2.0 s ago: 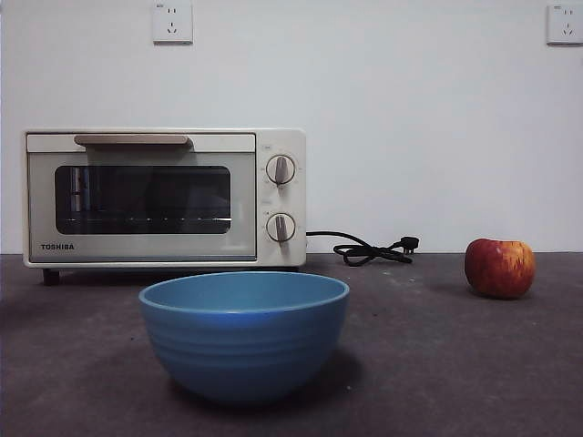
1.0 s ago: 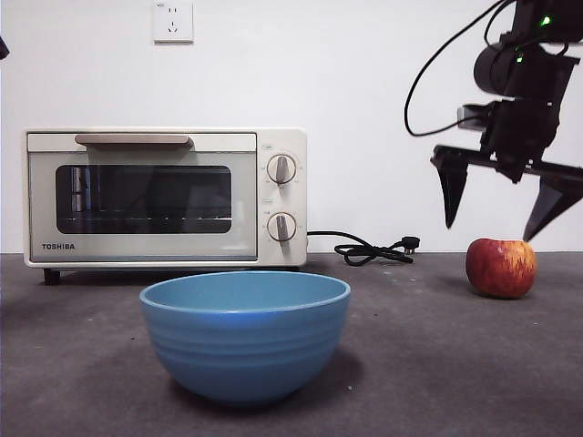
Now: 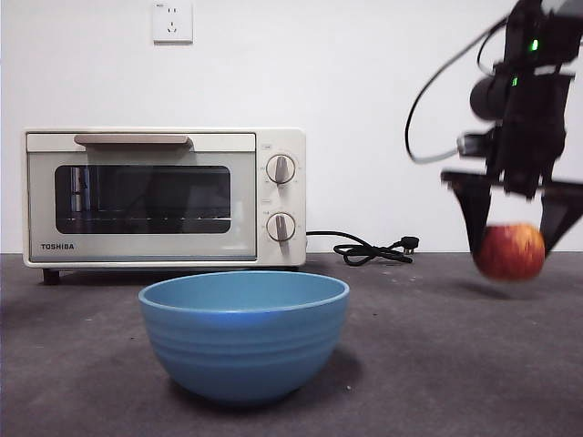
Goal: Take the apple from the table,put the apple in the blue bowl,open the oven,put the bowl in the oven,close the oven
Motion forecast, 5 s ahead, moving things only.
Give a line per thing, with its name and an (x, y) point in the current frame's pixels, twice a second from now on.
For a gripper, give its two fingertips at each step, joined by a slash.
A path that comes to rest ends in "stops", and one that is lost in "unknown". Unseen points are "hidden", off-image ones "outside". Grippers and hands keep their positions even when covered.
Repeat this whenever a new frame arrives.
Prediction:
red apple: (509, 252) (412, 172) (277, 238) (245, 293) (246, 316) stops
toaster oven door: (142, 197) (142, 197) (142, 197) (142, 197) (142, 197) (142, 197) (142, 197) (140, 197) (134, 198) (123, 239) (121, 245)
left gripper: outside outside (7, 65)/(15, 59) (13, 67)/(20, 61) (32, 82)/(38, 77) (84, 67)/(90, 62) (126, 112)/(131, 109) (126, 136)/(131, 134) (141, 144)/(146, 140) (91, 242)/(97, 238) (84, 254)/(91, 250)
right gripper: (475, 259)/(541, 261) (373, 178)/(448, 181) (225, 241)/(328, 243) (187, 301)/(297, 297) (169, 293)/(297, 297) (218, 146)/(294, 164) (388, 109)/(407, 120) (454, 88)/(459, 93) (450, 81)/(455, 87) stops

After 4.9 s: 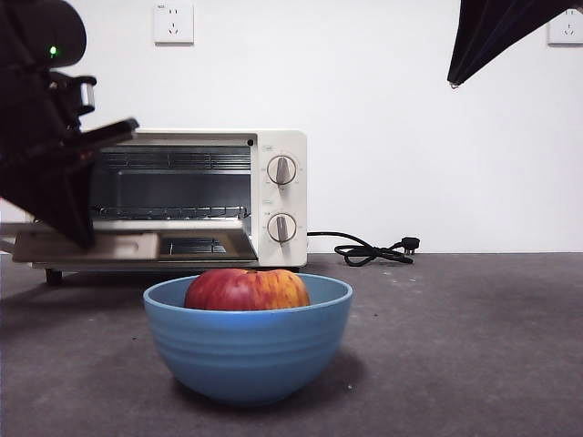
red apple: (245, 319) (245, 319) (245, 319) (245, 319) (231, 310) (181, 220) (116, 155) (175, 166) (184, 177) (191, 178) (190, 184)
blue bowl: (245, 335) (245, 335) (245, 335) (245, 335) (231, 330) (179, 238) (114, 167) (170, 173) (179, 185) (185, 184) (182, 190)
toaster oven door: (122, 241) (115, 272) stops
left gripper: (86, 248)/(92, 244) (75, 293)/(82, 289) (36, 178)/(45, 173) outside outside outside outside outside outside outside outside
right gripper: (448, 81)/(454, 86) (456, 85)/(462, 92) (356, 145)/(400, 172) (320, 251)/(366, 269) (305, 299)/(331, 305) (255, 222)/(263, 226) (175, 164)/(179, 172) (218, 175)/(221, 181) (223, 188)/(227, 193) (227, 189)/(231, 194) (224, 197)/(227, 203)

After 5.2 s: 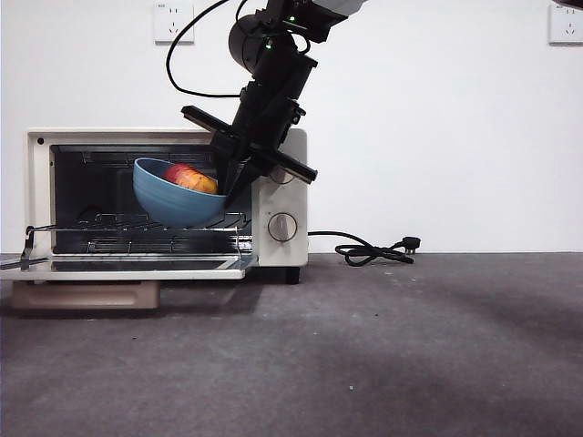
red apple: (189, 188) (174, 190) stops
blue bowl: (179, 193) (170, 199) (163, 200) stops
right gripper: (221, 202)/(224, 208) (206, 197)/(232, 213) (209, 170)/(241, 182) (229, 108)/(252, 118) (245, 61)/(255, 65) outside outside outside outside outside outside

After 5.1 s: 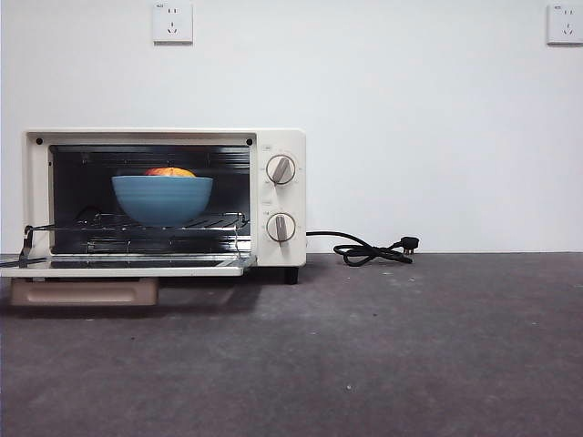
blue bowl: (162, 199) (169, 195) (176, 193) stops
toaster oven door: (115, 270) (123, 233) (134, 201) (142, 197) stops

